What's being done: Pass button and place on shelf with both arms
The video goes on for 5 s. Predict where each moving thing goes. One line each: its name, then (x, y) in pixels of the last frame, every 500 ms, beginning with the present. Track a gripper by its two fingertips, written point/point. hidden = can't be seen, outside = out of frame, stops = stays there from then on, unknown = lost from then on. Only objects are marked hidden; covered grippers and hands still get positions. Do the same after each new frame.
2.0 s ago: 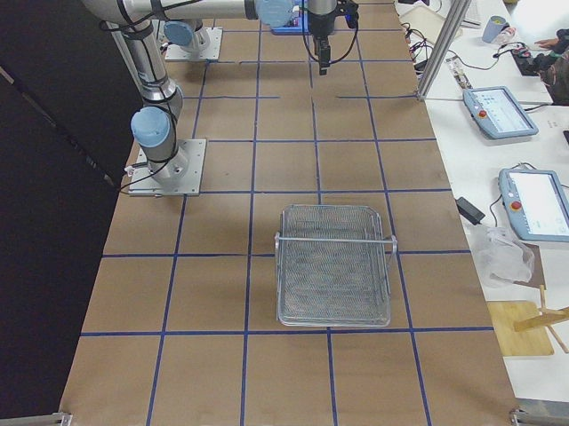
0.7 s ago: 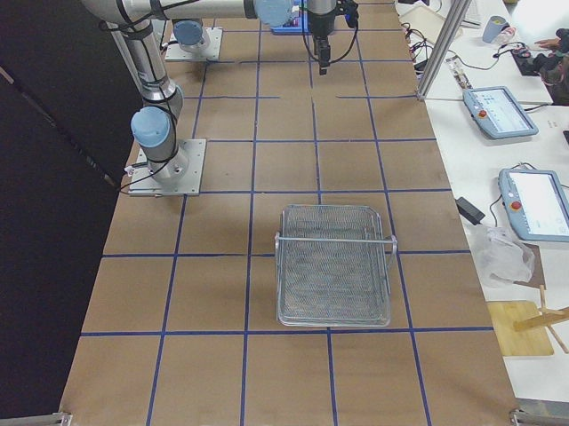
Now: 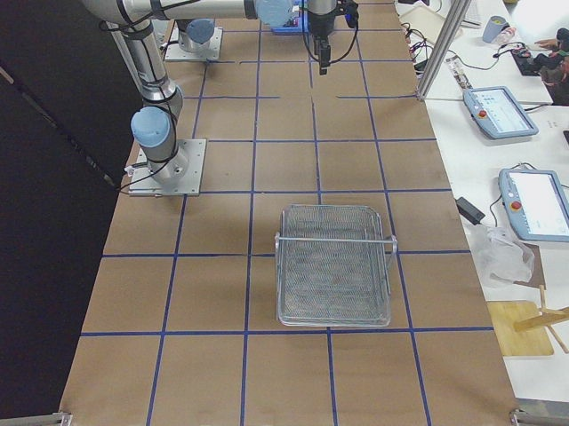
robot's left gripper: outside/(290, 9) (288, 12)/(285, 21) (287, 16)/(285, 25) (287, 16)/(287, 25) (286, 17)/(286, 26) (285, 20)/(285, 28) (286, 23)/(285, 28) (292, 16)/(291, 21) outside/(303, 3) outside (319, 8)/(311, 9)

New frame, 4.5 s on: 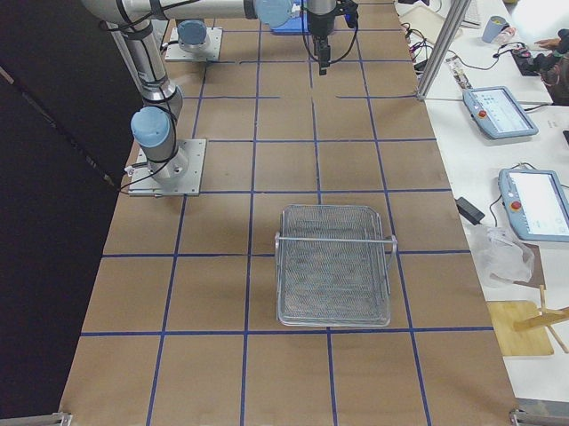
robot's left gripper: outside (320, 9)/(311, 10) (320, 26)/(310, 27) (316, 35)/(306, 36) (313, 41)/(302, 41) stops
robot's right gripper: (318, 57)/(322, 75) (316, 58)/(320, 76) (312, 60)/(319, 78) (309, 64)/(317, 82) (311, 55)/(318, 76) (310, 37)/(318, 56) (299, 33)/(314, 50) (293, 29)/(312, 42) (289, 32)/(313, 36) (290, 38)/(311, 37) (286, 37)/(309, 35)

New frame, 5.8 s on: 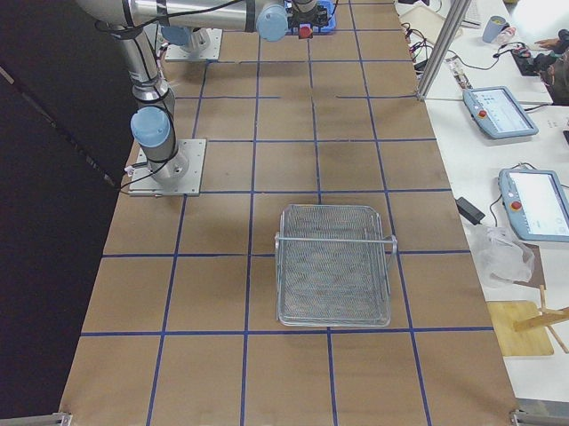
red push button: (305, 32) (305, 33) (305, 33) (305, 33) (305, 32) (305, 32) (304, 31) (308, 36) (315, 65) (325, 129) (336, 194)
robot's left gripper: (311, 39)/(301, 40) (311, 39)/(301, 40) (311, 39)/(300, 40) (311, 39)/(301, 40) (311, 39)/(301, 39) (312, 38)/(301, 39) (314, 37)/(301, 38) (320, 30)/(298, 33) (316, 20)/(296, 24) (309, 0)/(294, 8) outside
robot's right gripper: (294, 33)/(318, 32) (294, 35)/(318, 34) (294, 36)/(318, 36) (293, 36)/(316, 36) (296, 34)/(313, 35) (298, 34)/(309, 35) (298, 34)/(309, 34) (300, 34)/(310, 35) (317, 60)/(327, 62) (342, 118)/(352, 122) (337, 196)/(347, 202)

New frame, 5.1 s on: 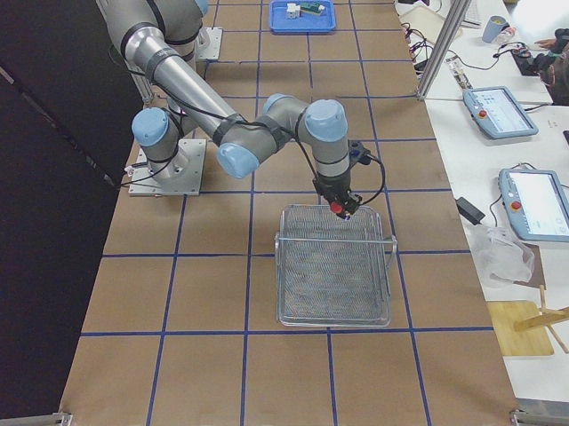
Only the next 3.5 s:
red push button: (339, 209) (330, 221) (332, 225) (335, 226) stops
robot's right gripper: (334, 208)/(345, 215) (324, 224)/(334, 231) (312, 209)/(334, 227) (300, 175)/(322, 195) (311, 129)/(325, 150) (313, 77)/(319, 96) (306, 59)/(304, 77) (312, 60)/(309, 78)

